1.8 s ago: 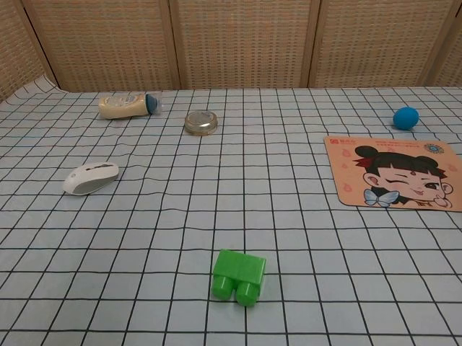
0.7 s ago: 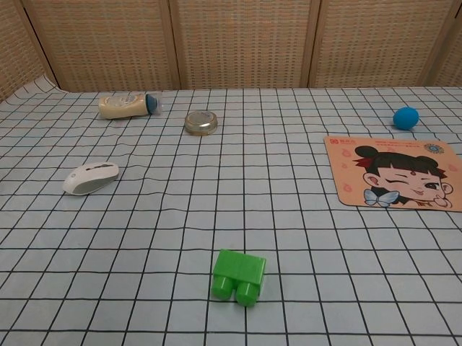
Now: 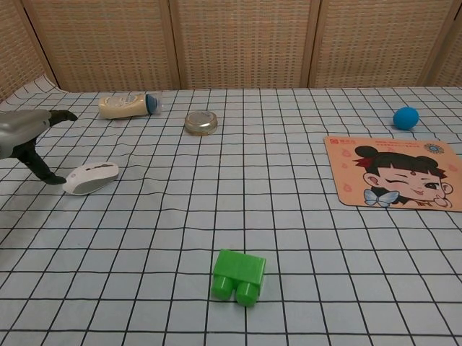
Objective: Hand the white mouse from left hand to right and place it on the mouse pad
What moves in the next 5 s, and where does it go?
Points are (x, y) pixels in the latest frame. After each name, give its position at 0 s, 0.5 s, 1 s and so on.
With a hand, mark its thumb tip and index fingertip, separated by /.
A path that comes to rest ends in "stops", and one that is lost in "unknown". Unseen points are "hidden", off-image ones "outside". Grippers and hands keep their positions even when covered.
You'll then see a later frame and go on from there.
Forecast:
white computer mouse: (91, 179) (91, 178) (92, 175) (94, 172) (95, 172) (121, 149) (189, 143) (260, 160) (305, 189) (314, 200) (315, 205)
left robot hand: (64, 181)/(76, 119) (82, 188)/(94, 127) (84, 188)/(95, 132) (84, 187)/(94, 143) (87, 188)/(98, 155) (113, 167)/(124, 134) (181, 161)/(192, 127) (251, 178)/(264, 144) (295, 207)/(308, 172) (285, 202)/(300, 148) (207, 179)/(225, 103)

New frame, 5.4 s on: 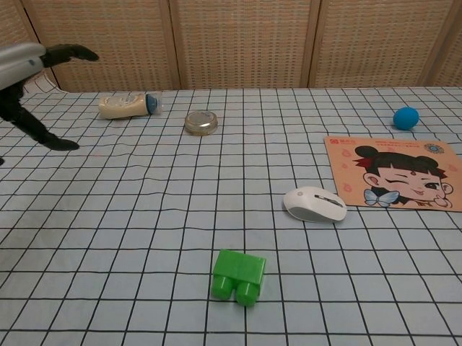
white computer mouse: (315, 205) (315, 205) (315, 205) (315, 205) (315, 205) (315, 201) (336, 181) (372, 148) (392, 146) (388, 164) (396, 167)
right robot hand: outside outside (392, 177)/(365, 86) (312, 219)/(292, 152) (308, 226)/(292, 172) (318, 215)/(309, 184) (341, 195)/(327, 164) (383, 161)/(357, 136) (408, 155)/(372, 140) (405, 167)/(358, 153) (415, 164)/(342, 123)

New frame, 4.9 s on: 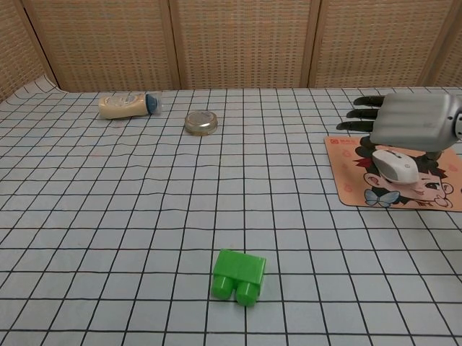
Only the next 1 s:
right robot hand: (413, 162)/(338, 128) (422, 170)/(357, 104) outside

